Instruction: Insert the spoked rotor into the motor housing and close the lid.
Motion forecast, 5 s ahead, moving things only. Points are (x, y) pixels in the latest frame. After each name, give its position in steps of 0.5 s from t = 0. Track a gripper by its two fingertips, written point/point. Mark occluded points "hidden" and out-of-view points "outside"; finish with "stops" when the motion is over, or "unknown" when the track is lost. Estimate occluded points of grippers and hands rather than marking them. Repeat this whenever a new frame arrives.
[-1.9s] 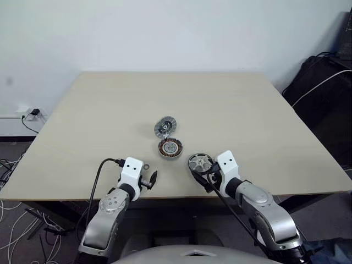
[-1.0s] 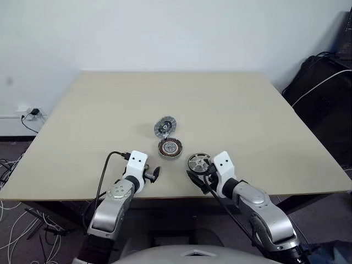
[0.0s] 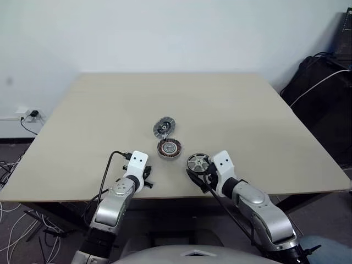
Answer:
left gripper: (145, 165)/(151, 166) (154, 145)/(159, 146) (165, 144)/(170, 145) (168, 144)/(174, 146) (163, 143)/(168, 145) (160, 150)/(164, 151) (157, 158)/(161, 159) (154, 166)/(157, 167) stops
right gripper: (186, 169)/(204, 158) (185, 168)/(203, 157) (183, 167)/(201, 156) (182, 167)/(200, 156) (182, 167)/(200, 155) (176, 161)/(191, 152) (170, 154)/(179, 148) (164, 146)/(167, 145) stops

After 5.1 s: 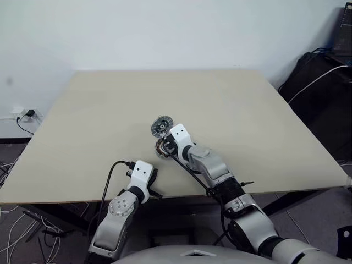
right gripper: (164, 145)/(167, 143) (163, 145)/(166, 143) (164, 146)/(167, 145) (163, 145)/(165, 143) (162, 145)/(165, 143) (161, 146)/(164, 144) (161, 146)/(164, 143) (179, 141)/(182, 139) (216, 145)/(219, 143) (215, 157)/(215, 150) (214, 169)/(211, 157)

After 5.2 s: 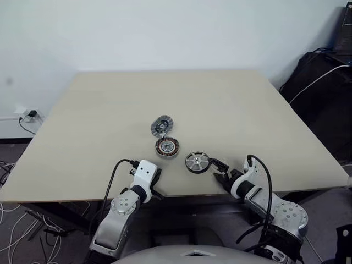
spoked rotor: (197, 162) (197, 162) (196, 161) (191, 157) (174, 142) (158, 138) (162, 140) (165, 143) (166, 146) stops
right gripper: (213, 173)/(209, 160) (208, 171)/(203, 156) (205, 167)/(202, 157) (200, 161)/(199, 156) (181, 146)/(181, 141) (164, 142)/(164, 137) (169, 144)/(168, 139) (171, 145)/(169, 140) (174, 144)/(172, 138) (182, 139)/(181, 135) (177, 140)/(177, 138)

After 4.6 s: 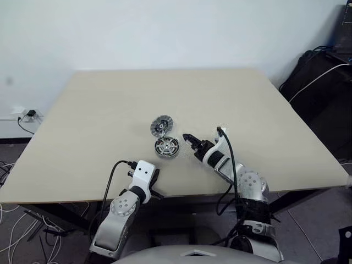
spoked rotor: (166, 146) (166, 146) (166, 146) (166, 146) (166, 146) (166, 146) (166, 146) (165, 146) (166, 146) (177, 147) (190, 151)
motor housing with copper coils: (166, 148) (166, 148) (166, 148) (166, 148) (166, 148) (166, 148) (166, 148) (165, 148) (166, 147) (177, 148) (190, 153)
round grey motor lid: (161, 126) (161, 126) (161, 126) (161, 126) (161, 126) (161, 126) (161, 126) (159, 128) (160, 127) (182, 127) (205, 136)
right gripper: (184, 137)/(183, 134) (175, 141)/(176, 138) (166, 145)/(169, 143) (162, 145)/(165, 142) (161, 147)/(163, 142) (162, 152)/(163, 141) (163, 155)/(164, 139) (163, 157)/(164, 138) (162, 157)/(167, 137) (170, 156)/(182, 139) (181, 157)/(192, 141)

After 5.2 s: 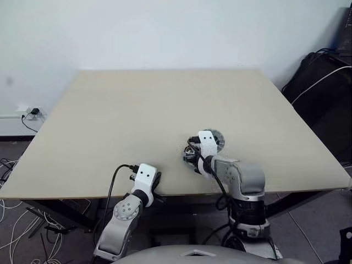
spoked rotor: (194, 154) (189, 153) hidden hidden hidden (188, 155) (186, 155) (186, 156) hidden hidden hidden
motor housing with copper coils: (194, 155) (189, 155) hidden hidden hidden (188, 157) (186, 156) (186, 157) hidden hidden (182, 158)
round grey motor lid: (212, 141) (206, 138) (195, 137) (200, 139) (202, 139) (202, 139) (199, 138) (205, 143) (204, 146) (202, 148) (201, 149)
right gripper: (185, 159)/(193, 141) (179, 153)/(193, 145) (147, 154)/(150, 151) (154, 161)/(157, 147) (174, 165)/(176, 149) (185, 167)/(187, 148) (184, 167)/(188, 147) (178, 164)/(189, 148) (166, 159)/(176, 147) (155, 155)/(163, 146) (150, 138)/(154, 135)

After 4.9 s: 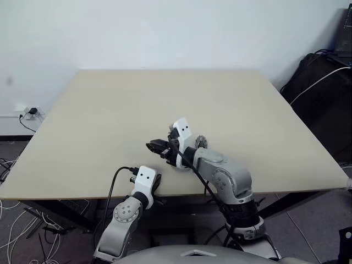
round grey motor lid: (201, 149) (201, 149) (201, 149) (201, 149) (199, 149) (193, 148) (185, 151) (183, 153) (183, 153) (182, 155) (181, 157)
right gripper: (146, 145)/(151, 141) (165, 113)/(168, 109) (219, 100)/(222, 98) (232, 139)/(241, 137) (209, 151)/(213, 149) (194, 150)/(197, 148) (182, 159)/(185, 157) (174, 169)/(177, 166) (174, 154)/(177, 151) (177, 151)/(180, 148) (179, 152)/(182, 150)

